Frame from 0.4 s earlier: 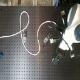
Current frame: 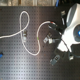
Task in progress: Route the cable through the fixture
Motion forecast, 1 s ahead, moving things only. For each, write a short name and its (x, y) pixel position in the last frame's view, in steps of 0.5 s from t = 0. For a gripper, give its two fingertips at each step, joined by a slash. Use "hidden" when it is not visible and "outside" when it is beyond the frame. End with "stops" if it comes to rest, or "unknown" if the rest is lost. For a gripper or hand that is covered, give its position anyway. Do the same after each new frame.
robot gripper: (60, 35)/(61, 35) (61, 34)/(62, 35) (62, 33)/(64, 33)

